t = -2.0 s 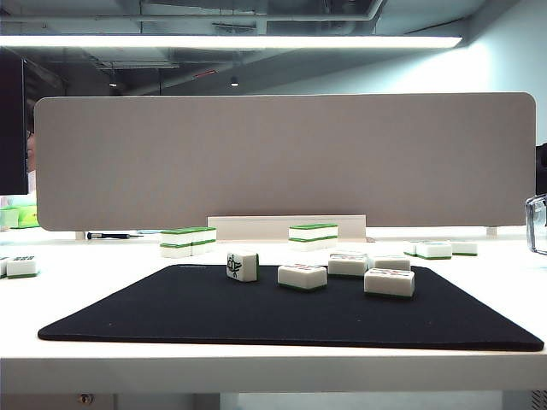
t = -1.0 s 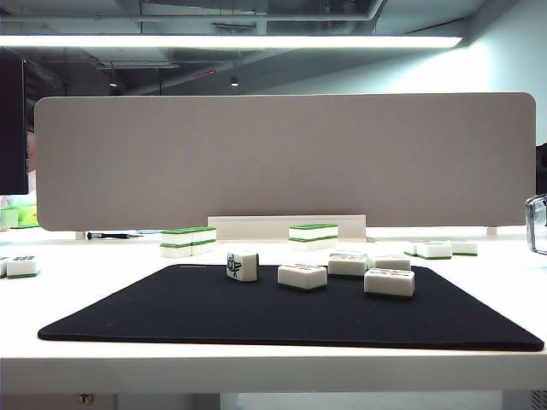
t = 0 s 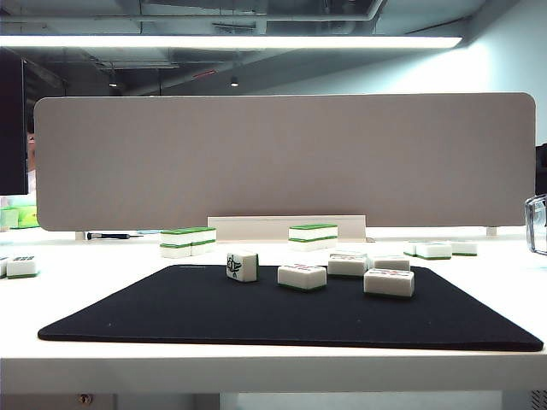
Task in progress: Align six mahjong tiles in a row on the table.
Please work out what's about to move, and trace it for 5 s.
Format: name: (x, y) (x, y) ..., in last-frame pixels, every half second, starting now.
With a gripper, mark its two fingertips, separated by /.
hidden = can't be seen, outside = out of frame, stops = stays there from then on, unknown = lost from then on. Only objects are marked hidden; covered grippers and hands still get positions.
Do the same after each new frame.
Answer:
robot's left gripper: outside outside outside outside outside (73, 15)/(75, 13) (152, 20)/(153, 20) (194, 87)/(194, 87) (188, 181)/(191, 180) (203, 236)/(236, 234) (215, 265)/(251, 276)

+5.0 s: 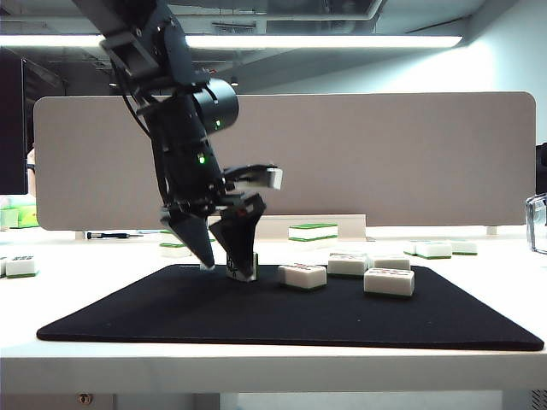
white mahjong tile with green character: (242, 266) (231, 261) (211, 259) (160, 274) (159, 279) (176, 276) (177, 276) (196, 275) (234, 273) (249, 270) (250, 270)
robot's left gripper: (215, 268)/(251, 278) (230, 270)/(260, 274) (194, 243)/(215, 245) (159, 272)/(162, 284) (176, 279)/(173, 300) (185, 236)/(199, 246) (136, 248)/(138, 249) (175, 268)/(178, 269) (223, 262)/(225, 262) (253, 250)/(255, 250) (224, 254)/(234, 257)

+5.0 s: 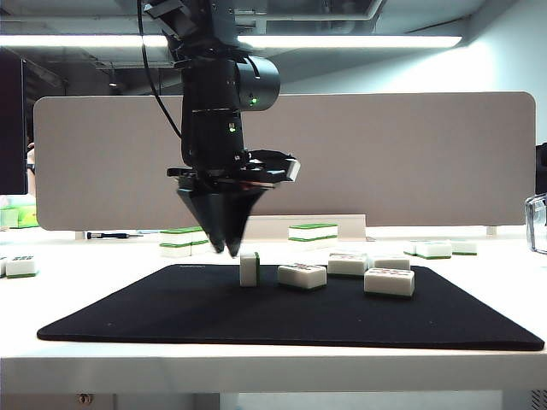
white mahjong tile with green character: (250, 270) (252, 271) (250, 269) (258, 266) (269, 267) (266, 262) (266, 266) (261, 263) (244, 241) (205, 232) (180, 269)
robot's left gripper: (223, 253)/(237, 257) (224, 253)/(259, 260) (209, 255)/(243, 265) (223, 243)/(250, 254) (259, 237)/(292, 238) (261, 250)/(295, 253) (259, 246)/(293, 249) (256, 260)/(280, 263) (240, 243)/(258, 248) (203, 216)/(208, 218) (184, 268)/(177, 277)

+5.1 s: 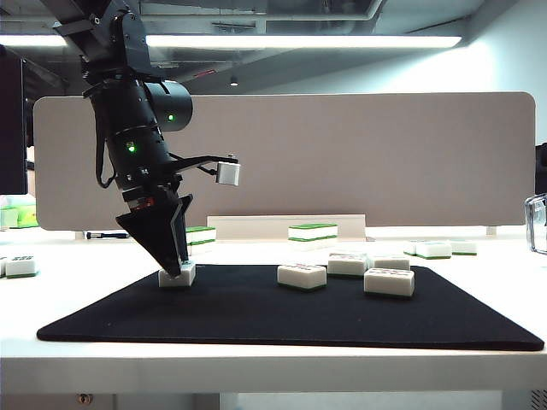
white mahjong tile with green character: (349, 261) (349, 261) (349, 261) (349, 261) (349, 261) (348, 260) (348, 250) (350, 210) (328, 191) (281, 195) (237, 259)
robot's left gripper: (186, 267)/(179, 277) (233, 205)/(250, 205) (323, 176)/(355, 174) (319, 223)/(368, 221) (325, 242)/(374, 241) (335, 256)/(368, 256) (338, 254)/(365, 255) (345, 211)/(366, 210) (323, 190)/(342, 190) (277, 190)/(291, 190) (236, 252)/(241, 256)

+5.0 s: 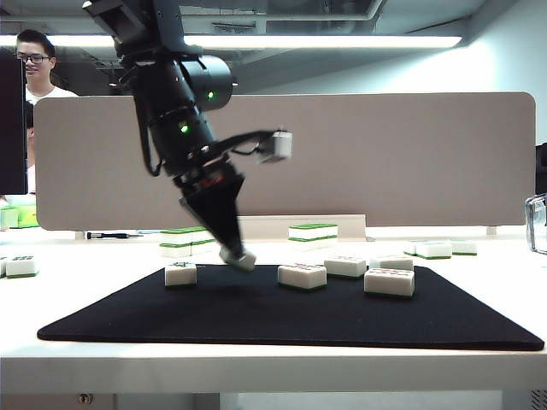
white mahjong tile with green character: (180, 274) (174, 275) (171, 275) (163, 275) stops
white mahjong tile with green character: (238, 259) (222, 268) (210, 272) (194, 272) stops
white mahjong tile with green character: (391, 266) (391, 266) (391, 266) (391, 266) (391, 266) (391, 266) (392, 266) (394, 256) (372, 210) (293, 195) (232, 208)
robot's left gripper: (237, 251)/(243, 255) (217, 258)/(220, 265) (200, 271)/(204, 281) (211, 237)/(218, 245) (244, 225)/(260, 231) (371, 232)/(401, 242) (378, 246)/(409, 257) (385, 261)/(399, 265) (368, 184)/(383, 185) (285, 189)/(295, 193) (223, 203)/(235, 206)

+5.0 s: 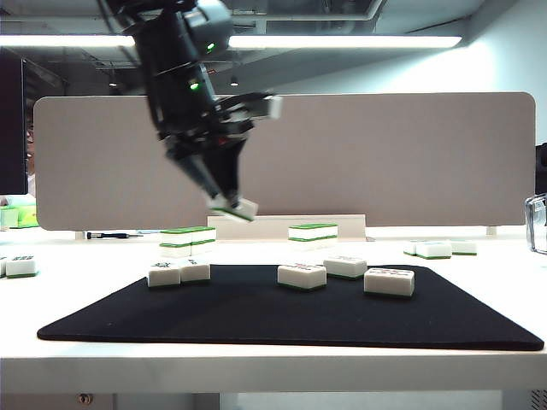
white mahjong tile with green character: (233, 208) (210, 217) (224, 231) (234, 240) (241, 262) (241, 270) (249, 271) (242, 272) (230, 271) (222, 271) (217, 271)
robot's left gripper: (226, 201)/(237, 204) (196, 208)/(211, 207) (210, 235)/(230, 228) (225, 237)/(246, 232) (232, 264)/(254, 258) (230, 270)/(269, 257) (266, 222)/(284, 217) (270, 264)/(291, 260) (251, 269)/(272, 268) (240, 265)/(260, 265) (249, 243)/(270, 243)

